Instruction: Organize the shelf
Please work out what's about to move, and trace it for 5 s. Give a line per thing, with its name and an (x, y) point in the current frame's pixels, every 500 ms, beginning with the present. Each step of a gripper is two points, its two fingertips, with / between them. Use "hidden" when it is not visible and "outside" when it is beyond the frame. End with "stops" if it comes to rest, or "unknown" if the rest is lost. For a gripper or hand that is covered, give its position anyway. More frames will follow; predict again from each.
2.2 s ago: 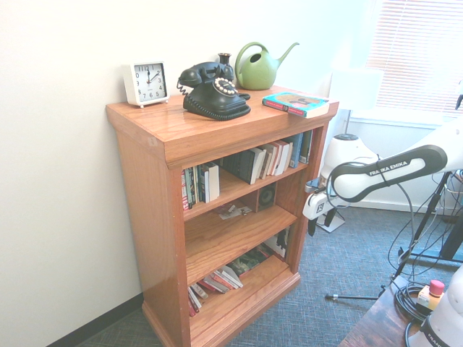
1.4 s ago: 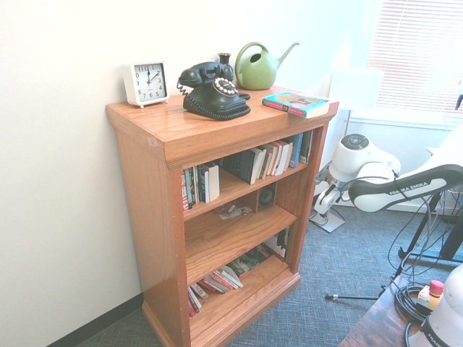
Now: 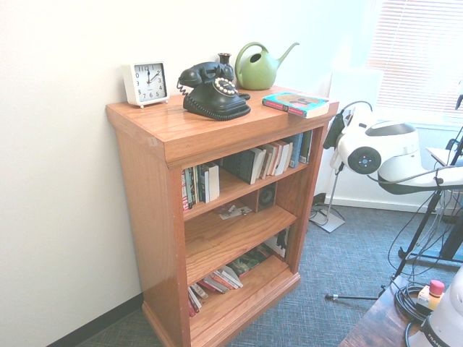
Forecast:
teal and red book: (296, 104) (296, 104) (296, 104) (296, 104) (296, 104) (296, 104) (296, 104) (306, 102) (317, 100) (327, 102) (332, 123)
robot gripper: (336, 153)/(347, 128) (329, 140)/(339, 116) (317, 131)/(325, 106) (308, 125)/(316, 101) (307, 121)/(313, 102) (308, 118)/(312, 104) (308, 114)/(310, 106) (317, 112)/(320, 105) (325, 111)/(329, 104) (333, 113)/(337, 107) (335, 132)/(340, 128)

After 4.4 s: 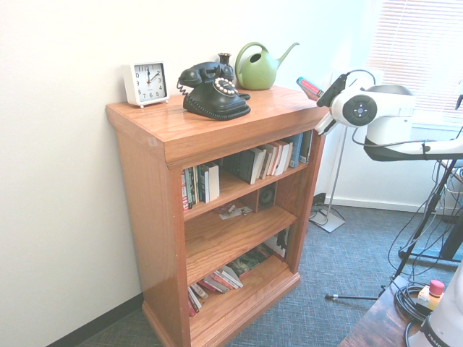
teal and red book: (326, 98) (331, 119) (336, 140) (310, 166) (285, 181) (271, 183) (257, 185) (247, 188) (239, 185) (234, 182) (231, 180)
robot gripper: (332, 109)/(336, 103) (335, 128)/(340, 124) (337, 147)/(343, 144) (313, 177)/(319, 173) (289, 190)/(295, 187) (275, 192)/(281, 188) (261, 193)/(267, 190) (250, 194)/(255, 191) (242, 189)/(248, 185) (237, 186)/(242, 183) (232, 186)/(238, 182)

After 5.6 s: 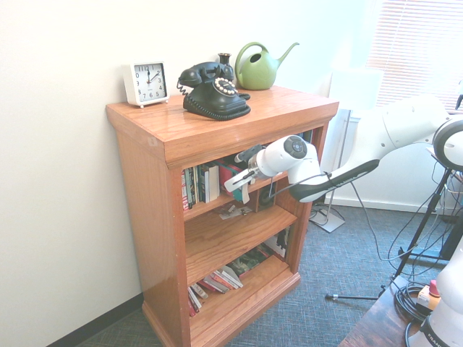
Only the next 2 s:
robot gripper: (226, 185)/(232, 181) (224, 185)/(231, 181) (220, 187)/(237, 178) (227, 192)/(245, 182) (234, 197)/(252, 186)

